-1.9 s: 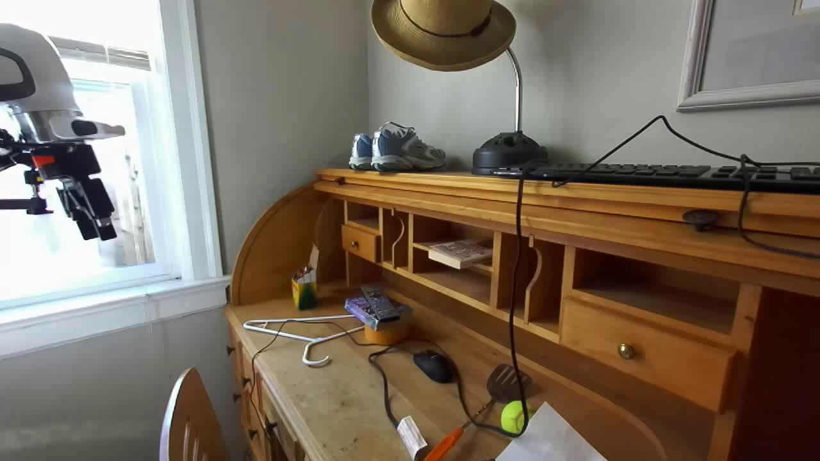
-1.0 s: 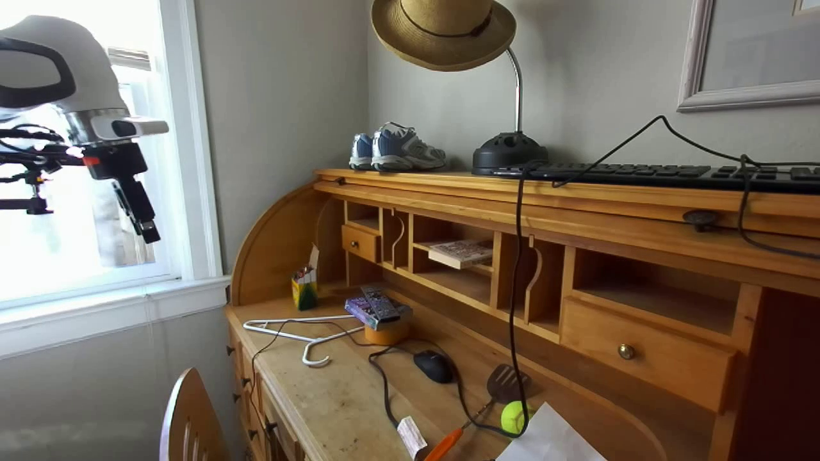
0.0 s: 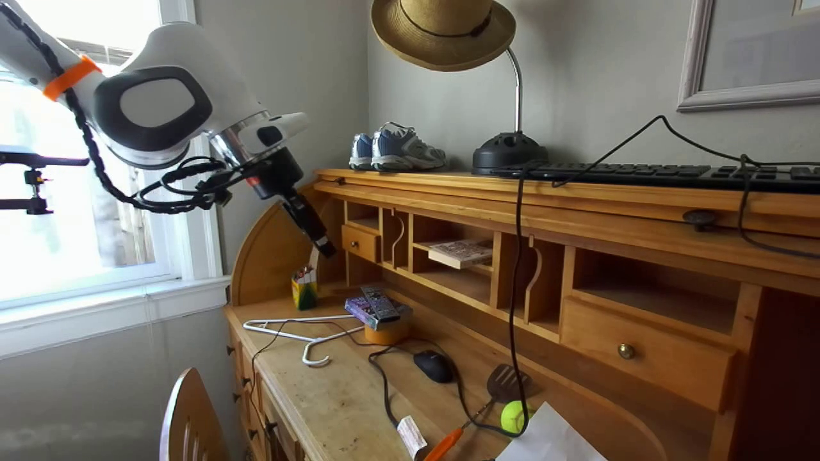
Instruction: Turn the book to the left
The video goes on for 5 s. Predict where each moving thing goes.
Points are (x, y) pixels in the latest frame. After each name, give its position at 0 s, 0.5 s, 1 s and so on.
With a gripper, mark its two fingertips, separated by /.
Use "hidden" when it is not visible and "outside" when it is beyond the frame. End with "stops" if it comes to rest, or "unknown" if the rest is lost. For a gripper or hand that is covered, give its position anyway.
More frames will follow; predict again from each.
gripper: (331, 255)/(324, 250) (403, 251)/(402, 251) (413, 254)/(413, 254) (434, 256)/(434, 256) (456, 265)/(456, 265) (468, 267)/(468, 267) (473, 260)/(472, 260) (470, 260)/(469, 260) (465, 262)/(464, 262) (445, 258)/(445, 258) (427, 253)/(427, 253)

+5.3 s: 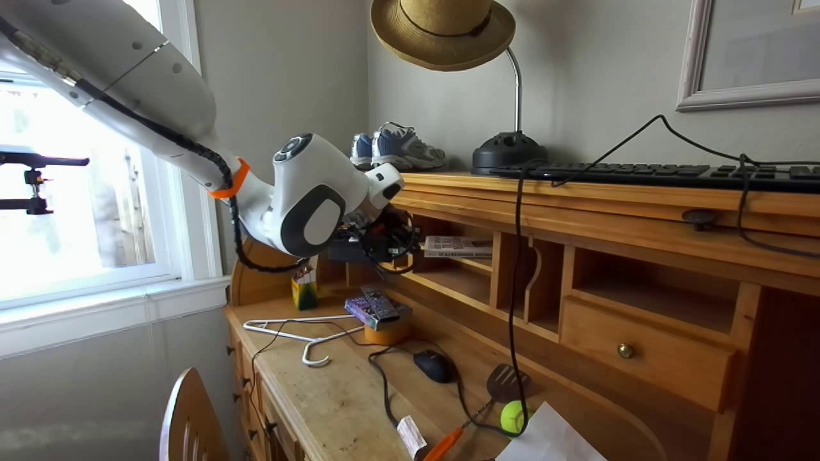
gripper: (418, 252)/(417, 252) (425, 247)/(424, 247) (438, 251)/(438, 251) (421, 253)/(421, 253) (423, 252)/(423, 252) (431, 254)/(431, 254) (433, 255)/(433, 255) (430, 253)/(430, 253) (426, 252)/(426, 252) (426, 247)/(426, 247) (441, 259)/(441, 259)

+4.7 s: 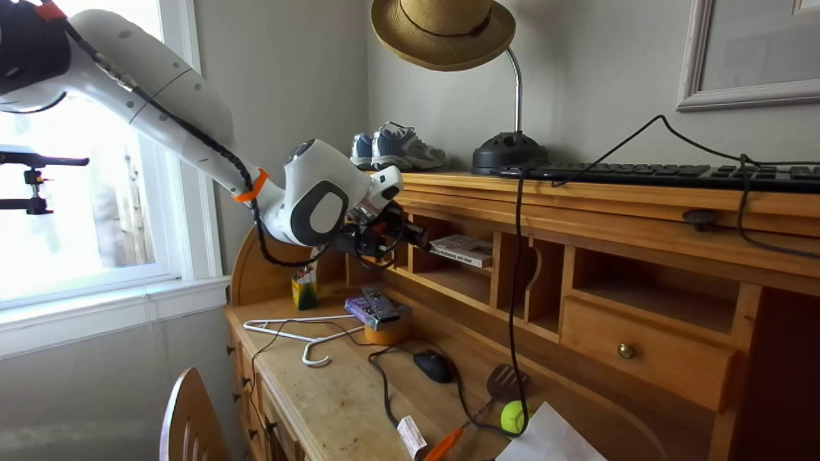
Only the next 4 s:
gripper: (429, 250)/(429, 250) (448, 261)/(448, 261) (452, 257)/(452, 257) (460, 249)/(459, 249) (463, 251)/(463, 251) (457, 249)/(457, 249) (437, 278)/(437, 278) (391, 305)/(381, 299) (333, 270)/(338, 261)

